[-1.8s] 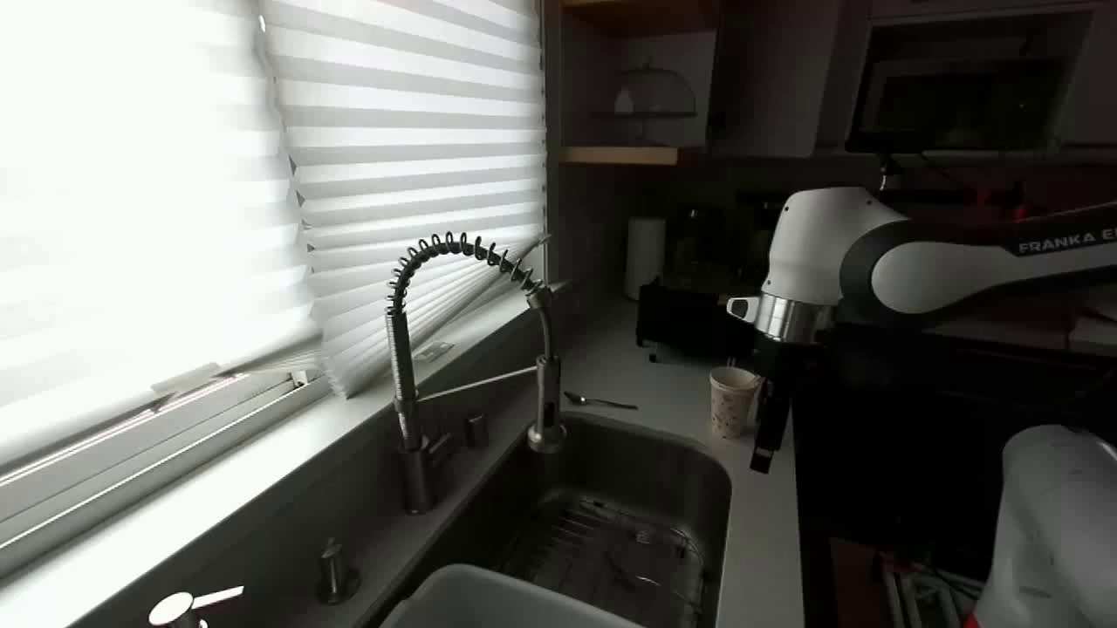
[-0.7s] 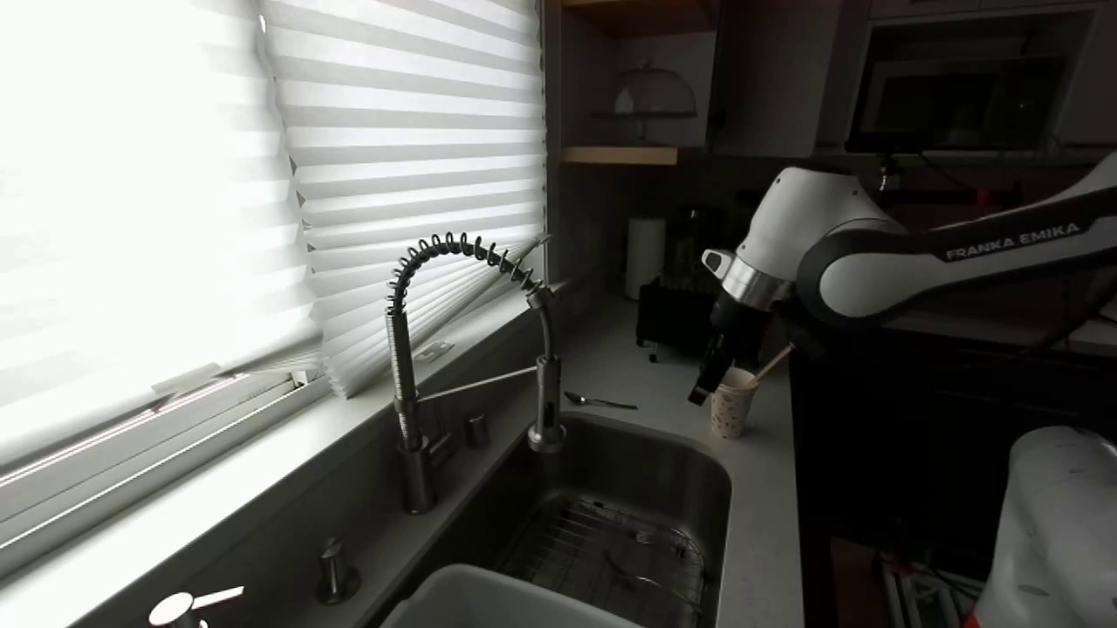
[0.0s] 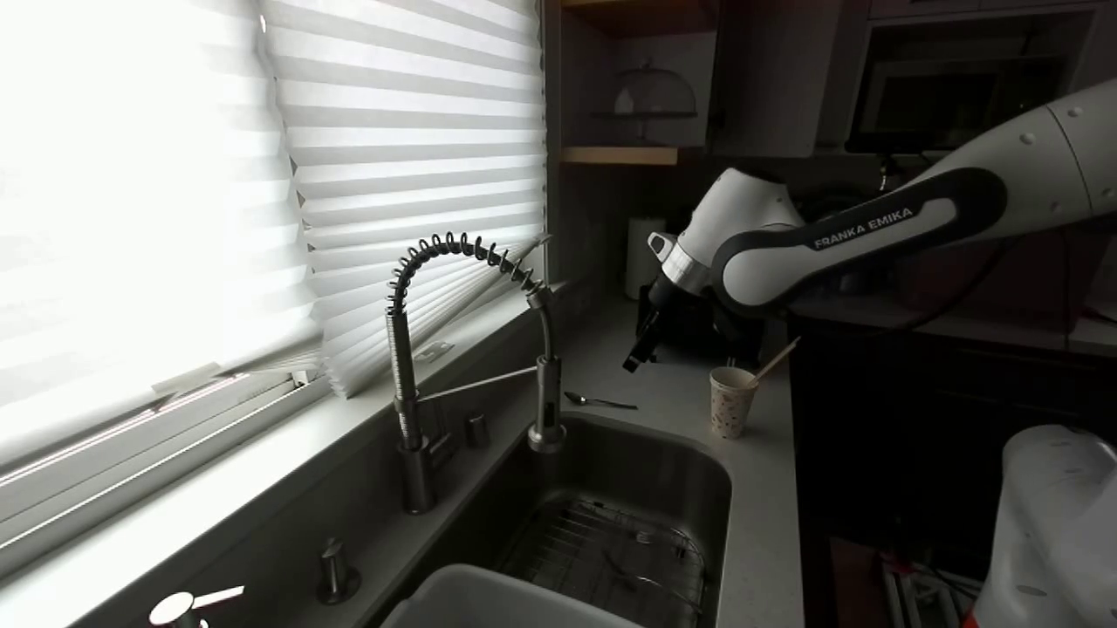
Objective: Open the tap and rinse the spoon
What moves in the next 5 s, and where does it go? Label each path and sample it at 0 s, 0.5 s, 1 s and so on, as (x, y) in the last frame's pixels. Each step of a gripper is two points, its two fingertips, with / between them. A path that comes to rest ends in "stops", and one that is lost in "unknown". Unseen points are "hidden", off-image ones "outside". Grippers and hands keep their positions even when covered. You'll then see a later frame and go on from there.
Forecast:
gripper: (640, 343)/(629, 369) (639, 342)/(627, 368) (598, 332)/(583, 354) (542, 344)/(529, 364) (526, 341)/(515, 358) (526, 341)/(515, 358) (523, 352)/(512, 371) (492, 363)/(490, 381) (461, 377)/(458, 395) (453, 382)/(442, 399) (451, 387)/(437, 400)

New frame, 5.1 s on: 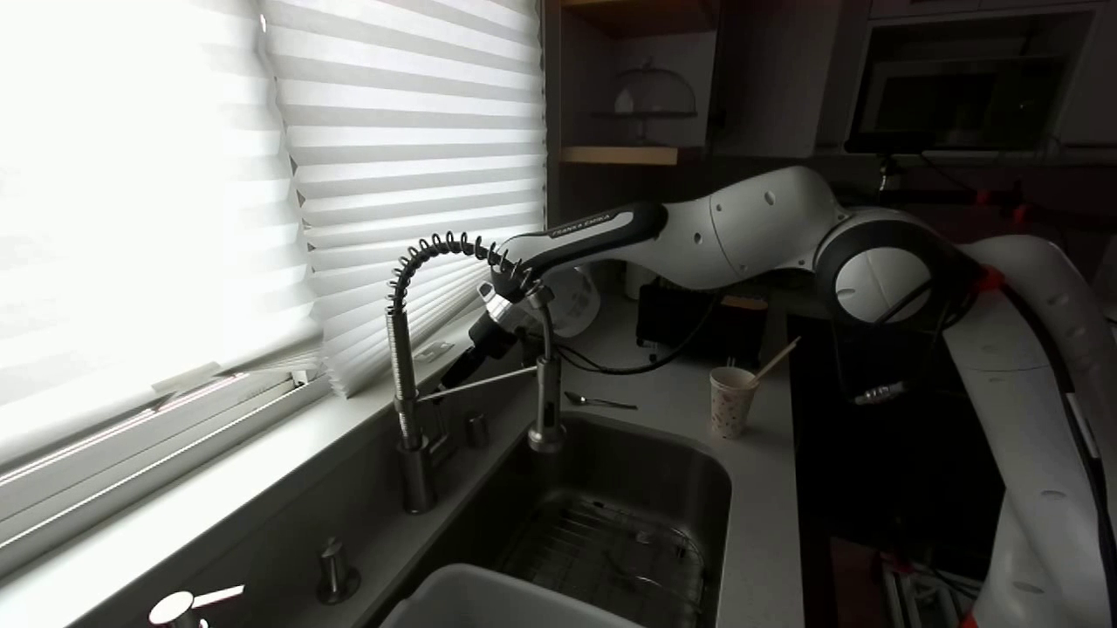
gripper: (449, 389)/(435, 402) (448, 395)/(433, 411) (448, 395)/(434, 410) (459, 386)/(443, 403) (485, 379)/(475, 390) (549, 382)/(548, 397) (597, 383)/(601, 403) (617, 378)/(620, 400) stops

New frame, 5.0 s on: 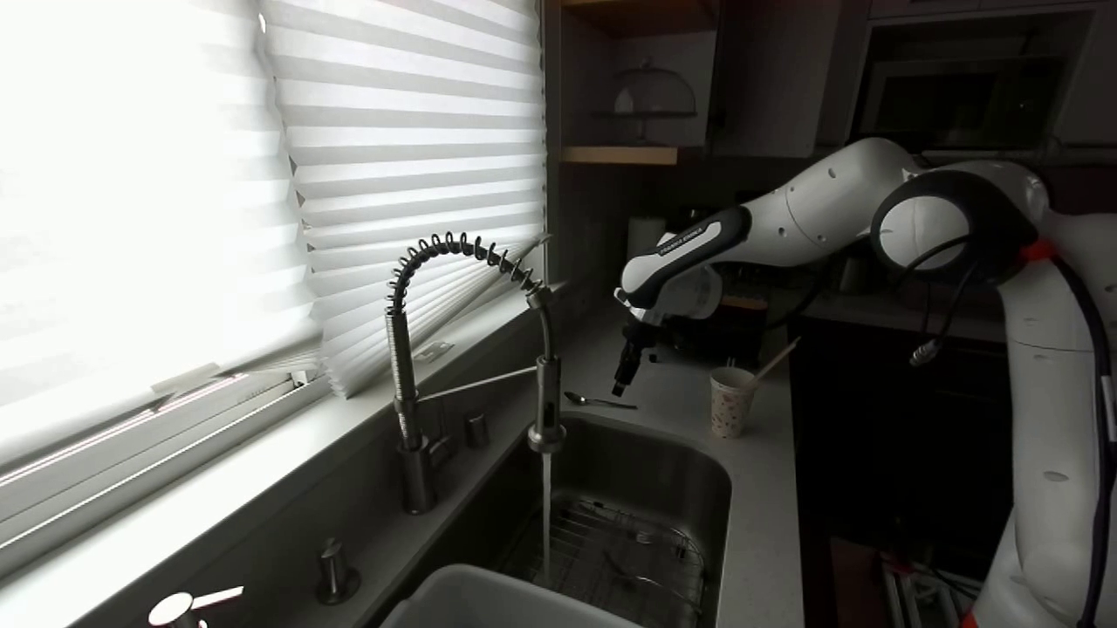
metal spoon: (595, 401) (595, 401) (595, 401) (595, 401) (594, 402) (591, 405) (579, 418) (559, 448) (551, 466) (559, 463) (568, 464)
gripper: (618, 382)/(617, 396) (608, 386)/(606, 404) (602, 395)/(602, 405) (600, 403)/(600, 408) (599, 404)/(599, 406) (595, 403)/(596, 405) (585, 416)/(586, 417) (563, 448)/(566, 449) (553, 466)/(557, 467) (560, 461)/(564, 462) (578, 467)/(582, 468)

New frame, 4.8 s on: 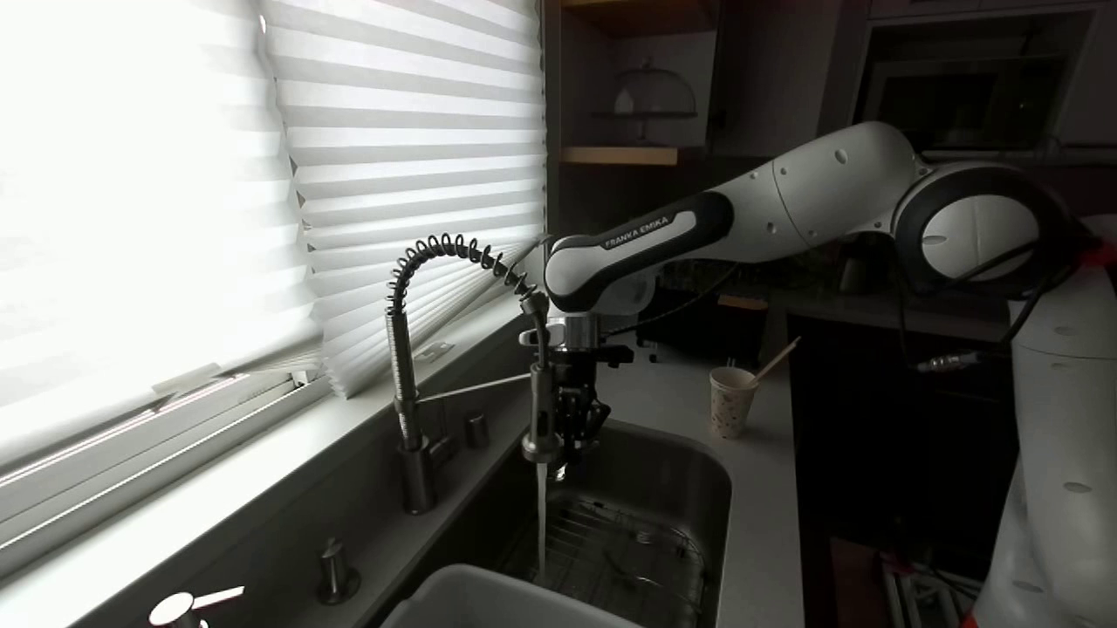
metal spoon: (569, 461) (567, 468) (566, 473) (567, 473) (573, 469) (593, 449) (608, 419) (611, 385) (607, 377) (600, 388) (596, 395)
gripper: (572, 463)/(576, 463) (576, 471)/(579, 472) (570, 473)/(574, 474) (571, 473)/(575, 473) (578, 468)/(582, 469) (599, 451)/(603, 452) (610, 415)/(613, 416) (617, 375)/(619, 376) (611, 377)/(611, 378) (602, 394)/(601, 395) (603, 391)/(600, 397)

